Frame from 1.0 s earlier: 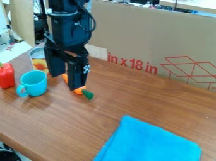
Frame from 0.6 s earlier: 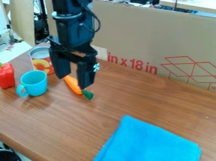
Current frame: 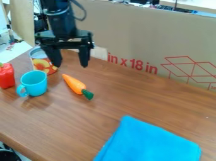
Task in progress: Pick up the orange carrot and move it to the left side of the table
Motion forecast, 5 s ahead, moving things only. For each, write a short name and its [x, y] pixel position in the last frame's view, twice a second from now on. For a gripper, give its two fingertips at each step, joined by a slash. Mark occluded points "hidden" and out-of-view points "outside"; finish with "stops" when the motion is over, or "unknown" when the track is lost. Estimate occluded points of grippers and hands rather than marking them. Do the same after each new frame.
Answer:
orange toy carrot: [78, 86] [78, 86] [78, 86] [78, 86] [78, 86] [78, 88] [76, 85] [66, 65] [37, 61] hidden hidden
black robot gripper: [58, 67]/[85, 67] [51, 68]/[76, 64] [57, 76]/[79, 67] [63, 86]/[83, 75] [71, 91]/[88, 79] [70, 91]/[83, 83] [67, 89]/[81, 81] [58, 68]/[74, 61] [26, 64]/[46, 57] outside outside

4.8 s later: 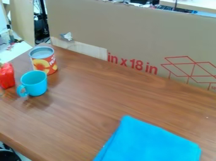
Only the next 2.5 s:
black robot gripper: outside outside outside [0, 111]/[2, 100] [0, 105]/[3, 95] [0, 88]/[3, 79]

